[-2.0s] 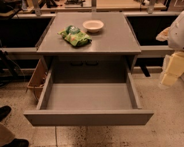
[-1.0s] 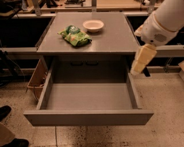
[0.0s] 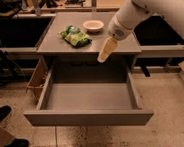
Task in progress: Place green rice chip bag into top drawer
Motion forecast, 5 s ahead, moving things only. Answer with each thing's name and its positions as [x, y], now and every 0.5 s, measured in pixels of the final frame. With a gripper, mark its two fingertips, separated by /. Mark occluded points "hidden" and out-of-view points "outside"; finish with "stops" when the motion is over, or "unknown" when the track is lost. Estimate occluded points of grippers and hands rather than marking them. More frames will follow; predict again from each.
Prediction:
robot gripper: [100, 61]/[109, 29] [96, 61]/[106, 29] [87, 59]/[99, 30] [80, 53]/[91, 29] [75, 49]/[86, 28] [71, 46]/[83, 28] [68, 44]/[80, 28] [69, 42]/[78, 31] [71, 40]/[76, 34] [74, 39]/[76, 36] [80, 39]/[82, 35]

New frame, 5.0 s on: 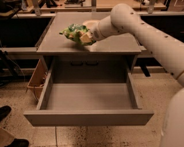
green rice chip bag: [78, 34] [81, 38] [83, 41] [85, 43] [89, 49] [100, 57] [108, 64] [112, 70] [116, 76] [114, 80] [112, 83]
robot gripper: [80, 39]/[82, 35] [86, 43]/[88, 39] [89, 46]/[91, 42] [91, 49]/[93, 44] [96, 54]/[98, 49] [107, 62]/[108, 57] [116, 69]/[117, 64] [119, 75]/[120, 70] [122, 80]/[123, 76] [120, 84]/[121, 80] [118, 86]/[119, 82]

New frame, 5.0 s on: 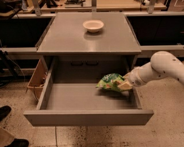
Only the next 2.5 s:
green rice chip bag: [112, 83] [111, 86] [110, 89] stops
robot gripper: [118, 86]/[119, 82] [114, 92]/[118, 81] [109, 97]/[116, 81] [112, 96]/[123, 70] [120, 84]/[129, 56] [126, 77]/[134, 45]

